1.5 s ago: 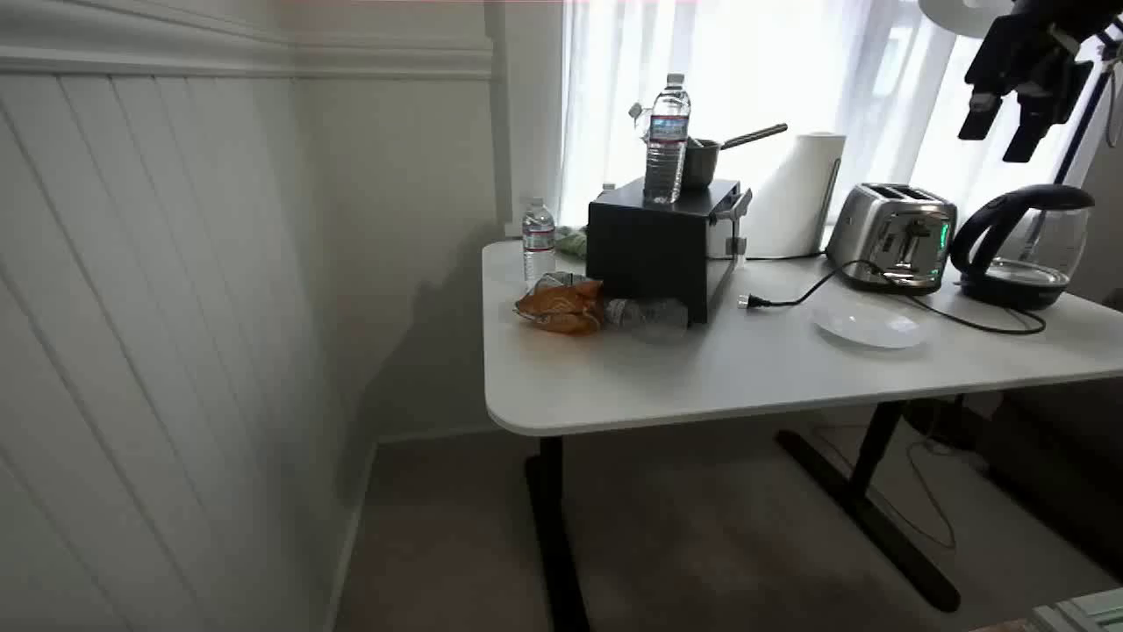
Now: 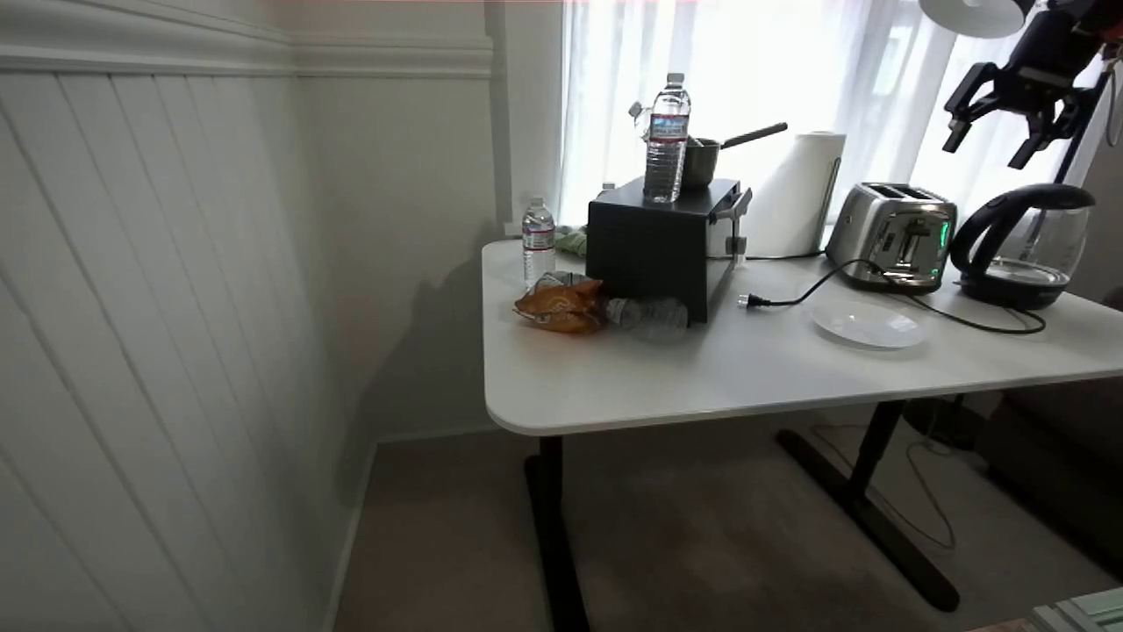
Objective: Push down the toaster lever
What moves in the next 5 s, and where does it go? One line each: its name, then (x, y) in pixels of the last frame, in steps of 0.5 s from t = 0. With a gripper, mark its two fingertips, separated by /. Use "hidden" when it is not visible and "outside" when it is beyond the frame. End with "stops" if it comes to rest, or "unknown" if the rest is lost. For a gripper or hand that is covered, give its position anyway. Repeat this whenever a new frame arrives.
black toaster lever: (918, 230) (918, 230) (918, 230) (918, 230) (918, 230) (917, 231) (916, 236) (914, 242) (909, 258) stops
gripper: (1014, 168)/(952, 153) (1004, 179)/(970, 179) (957, 203)/(956, 203) (944, 210)/(943, 210) (931, 227)/(931, 227) (923, 236)/(923, 236) (923, 238)/(923, 238) (922, 241)/(922, 241) (916, 256)/(916, 256) stops

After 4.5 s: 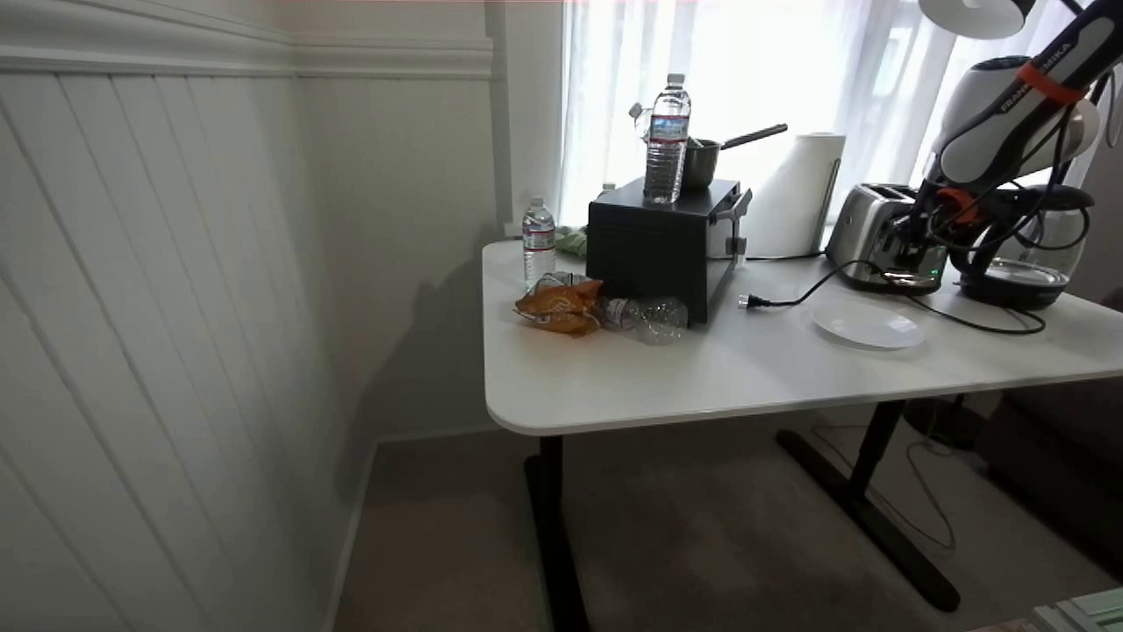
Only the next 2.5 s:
black toaster lever: (909, 262) (909, 260) (912, 250) (916, 237) stops
gripper: (915, 260)/(914, 260) (915, 259)/(914, 259) (918, 248)/(917, 248) (917, 200)/(916, 200) (931, 177)/(924, 177) (1050, 146)/(1011, 147)

